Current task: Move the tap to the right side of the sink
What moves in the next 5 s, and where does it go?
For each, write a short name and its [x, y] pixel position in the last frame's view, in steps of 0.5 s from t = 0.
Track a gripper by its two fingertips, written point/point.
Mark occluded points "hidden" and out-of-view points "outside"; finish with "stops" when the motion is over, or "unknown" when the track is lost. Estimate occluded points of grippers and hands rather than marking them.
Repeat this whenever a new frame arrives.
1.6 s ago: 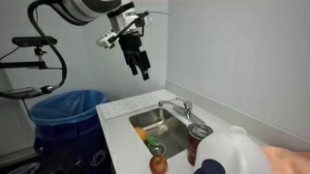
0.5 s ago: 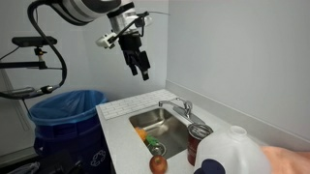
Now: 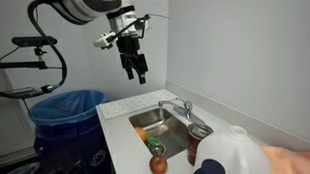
gripper: [143, 83]/[132, 79] [142, 84]/[131, 80] [144, 89]/[132, 84] [148, 94]/[136, 90] [154, 96]/[141, 92] [155, 97]/[141, 93] [155, 97]/[141, 93] [156, 96]/[142, 93] [159, 93]/[145, 92] [160, 101]/[147, 98] [165, 104]/[151, 102]

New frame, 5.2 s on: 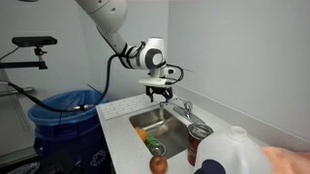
chrome tap spout: [172, 105] [177, 107] [182, 110] [186, 111] [191, 112] [196, 112] stops
gripper: [167, 104]/[153, 102] [170, 107]/[156, 104] [178, 110]/[163, 107] [186, 113]/[171, 110] [195, 113]/[180, 111] [210, 107]/[194, 105] [209, 104]/[194, 102] [207, 103]/[192, 102] [204, 95]/[189, 94] [188, 89]/[174, 88] [180, 88]/[166, 86]

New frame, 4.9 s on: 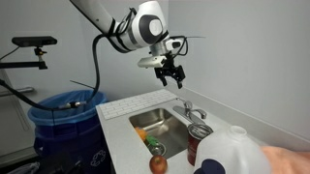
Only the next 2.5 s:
gripper: [180, 88]/[166, 86] [177, 89]/[163, 86] [174, 91]/[160, 88] stops

